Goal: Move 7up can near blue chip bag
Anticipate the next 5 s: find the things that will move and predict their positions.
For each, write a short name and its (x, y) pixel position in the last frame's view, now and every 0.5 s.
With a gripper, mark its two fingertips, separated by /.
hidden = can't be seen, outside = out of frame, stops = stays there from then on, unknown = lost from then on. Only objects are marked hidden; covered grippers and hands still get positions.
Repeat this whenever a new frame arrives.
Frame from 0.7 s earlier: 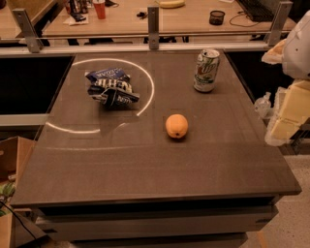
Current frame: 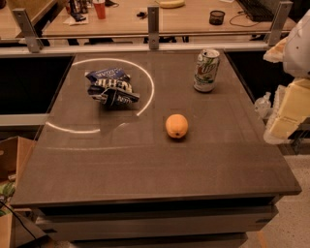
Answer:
white gripper with yellow fingers: (272, 140)/(265, 57) (278, 140)/(297, 66) (285, 141)/(308, 77) (289, 140)/(308, 86) (284, 135)/(308, 90) (280, 134)/(308, 90) (260, 126)/(305, 86) (240, 116)/(296, 81) (226, 106)/(281, 77) (214, 100)/(266, 73) (204, 96)/(253, 72)

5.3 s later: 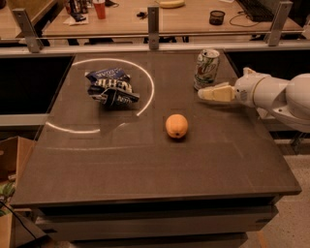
7up soda can: (206, 71) (206, 71) (206, 71) (207, 70) (207, 66) (198, 64) (188, 67) (176, 72) (164, 76) (157, 79) (151, 85)
white gripper with yellow fingers: (200, 94)/(246, 70) (194, 88)/(238, 64) (189, 84)/(232, 61) (191, 79)/(224, 61) (195, 73)/(215, 62) (187, 71)/(205, 60) (177, 75)/(194, 63) (166, 82)/(183, 67) (154, 88)/(171, 69) (147, 91)/(163, 71) (142, 98)/(157, 77)

